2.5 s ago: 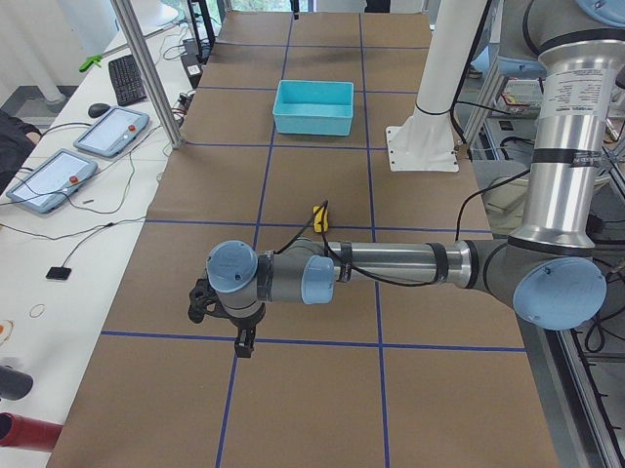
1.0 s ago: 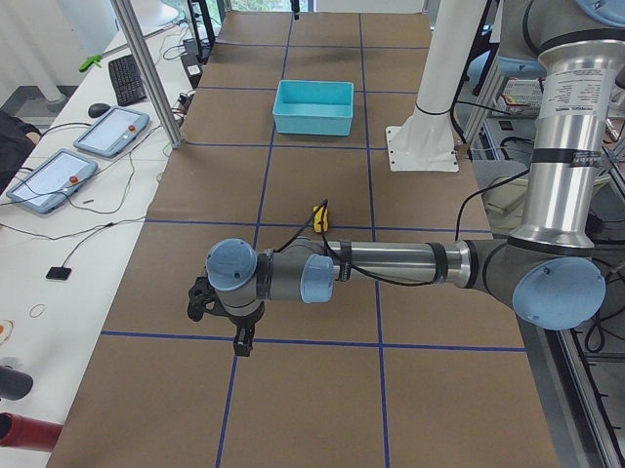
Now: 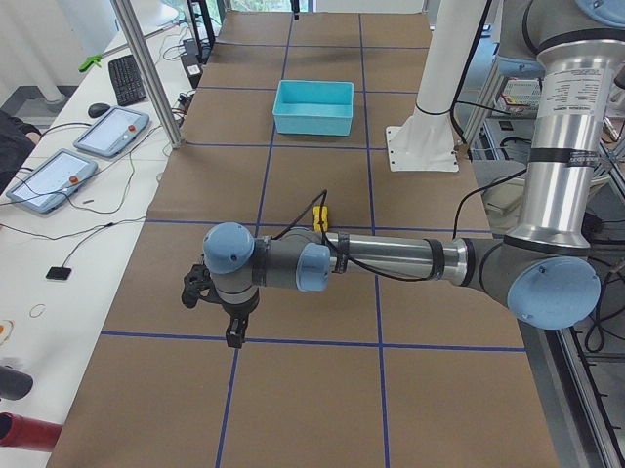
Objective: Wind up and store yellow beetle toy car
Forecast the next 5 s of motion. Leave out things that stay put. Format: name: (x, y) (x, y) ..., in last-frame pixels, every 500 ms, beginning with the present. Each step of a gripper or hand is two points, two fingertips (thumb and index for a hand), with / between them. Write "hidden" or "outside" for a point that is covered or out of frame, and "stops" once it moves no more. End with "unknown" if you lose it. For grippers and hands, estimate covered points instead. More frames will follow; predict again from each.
person's hand: outside outside outside outside outside outside outside outside (71, 65)/(80, 64) (84, 64)/(93, 62) (107, 61)/(118, 59)
robot's left gripper: (241, 339)/(251, 304) (241, 287)/(256, 258) (248, 228)/(268, 208) (255, 205)/(282, 194) (265, 192)/(293, 187) (273, 187)/(300, 184) (282, 185)/(308, 184) (292, 186)/(318, 185) (303, 190)/(327, 188) (309, 198)/(333, 195) (310, 204)/(335, 202)

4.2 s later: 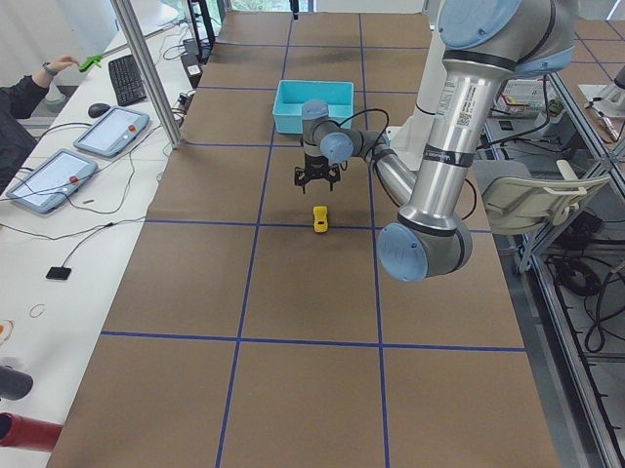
yellow beetle toy car: (320, 218) (320, 218) (320, 218) (320, 218) (320, 218) (320, 218) (320, 218) (319, 218) (315, 215) (312, 212) (309, 210)
person's hand: (71, 65)/(80, 64) (95, 62)/(105, 61) (109, 60)/(120, 58) (109, 60)/(120, 58) (109, 60)/(120, 58) (105, 65)/(116, 64) (101, 71)/(111, 70) (98, 81)/(107, 80) (100, 104)/(111, 103) (110, 84)/(123, 82) (117, 70)/(130, 68)
robot's left gripper: (305, 193)/(330, 191) (311, 201)/(335, 199) (309, 206)/(333, 204) (308, 208)/(332, 207) (309, 211)/(333, 209) (308, 212)/(332, 210) (310, 214)/(328, 212) (312, 214)/(325, 213) (308, 210)/(321, 210) (304, 205)/(317, 205) (303, 204)/(316, 204)

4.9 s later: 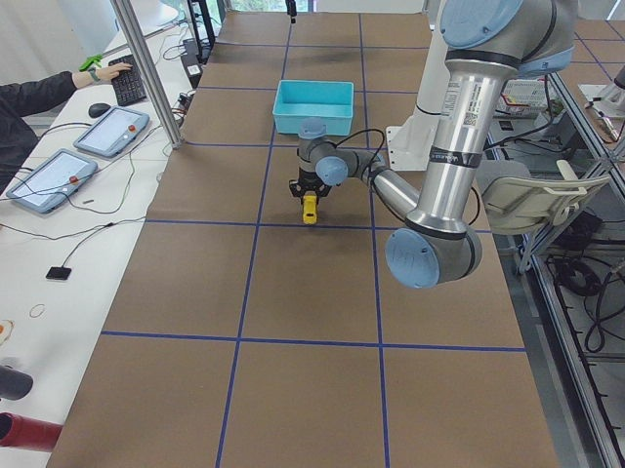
yellow beetle toy car: (310, 210) (309, 211) (309, 211) (309, 215) (309, 219) (309, 223) (312, 230) (314, 236) stops
person's hand: (119, 67)/(132, 65) (109, 82)/(121, 81) (99, 97)/(110, 96) (98, 101)/(109, 100) (98, 102)/(110, 102) (99, 103)/(110, 103) (99, 103)/(110, 103) (106, 96)/(117, 96) (115, 85)/(127, 85) outside outside
robot's left gripper: (303, 204)/(316, 204) (303, 204)/(316, 204) (302, 204)/(315, 205) (302, 207)/(315, 208) (302, 210)/(315, 210) (302, 217)/(315, 217) (305, 224)/(319, 224) (308, 230)/(321, 229) (309, 235)/(323, 235) (308, 240)/(322, 239) (304, 241)/(325, 240)

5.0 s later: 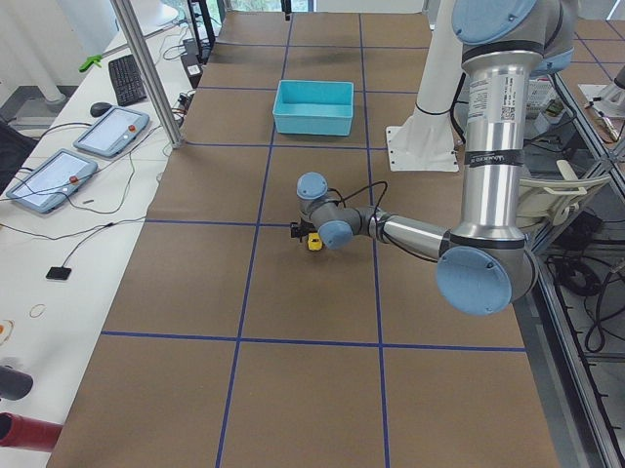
yellow beetle toy car: (314, 237) (312, 190) (310, 147) stops
robot's left gripper: (303, 241)/(325, 240) (299, 241)/(325, 239) (285, 248)/(312, 244) (265, 271)/(293, 261) (234, 282)/(259, 259) (219, 294)/(239, 264) (236, 334)/(247, 298) (247, 347)/(249, 311) (253, 354)/(252, 318) (257, 357)/(256, 320) (263, 358)/(261, 322)
robot's right gripper: (290, 23)/(286, 15) (287, 24)/(283, 16) (289, 25)/(286, 17) (289, 24)/(284, 16) (285, 32)/(277, 24) (293, 39)/(282, 31) (307, 56)/(292, 49) (325, 82)/(306, 78) (327, 117)/(306, 113) (327, 135)/(306, 130) (323, 145)/(303, 140)

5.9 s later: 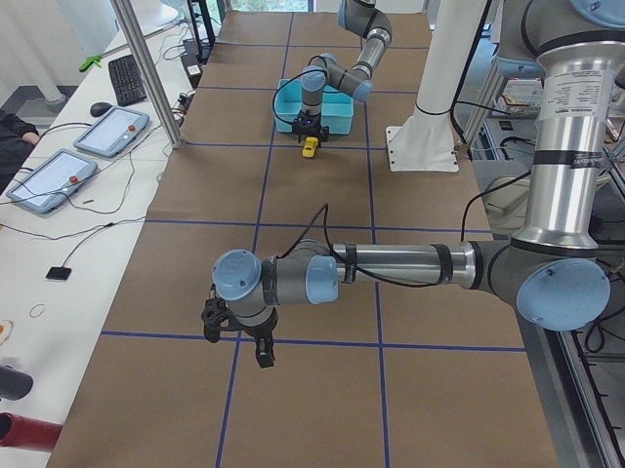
yellow beetle toy car: (310, 147) (313, 136) (316, 122) (322, 83) (319, 99) (317, 106) (316, 109) (313, 114) stops
robot's right gripper: (321, 149)/(302, 144) (318, 149)/(308, 146) (325, 124)/(314, 121) (331, 87)/(321, 85) (327, 104)/(317, 103) (324, 110)/(315, 109) (324, 111)/(314, 110) (326, 102)/(307, 100) (318, 62)/(301, 58) (307, 25)/(296, 17) (310, 9)/(306, 0)

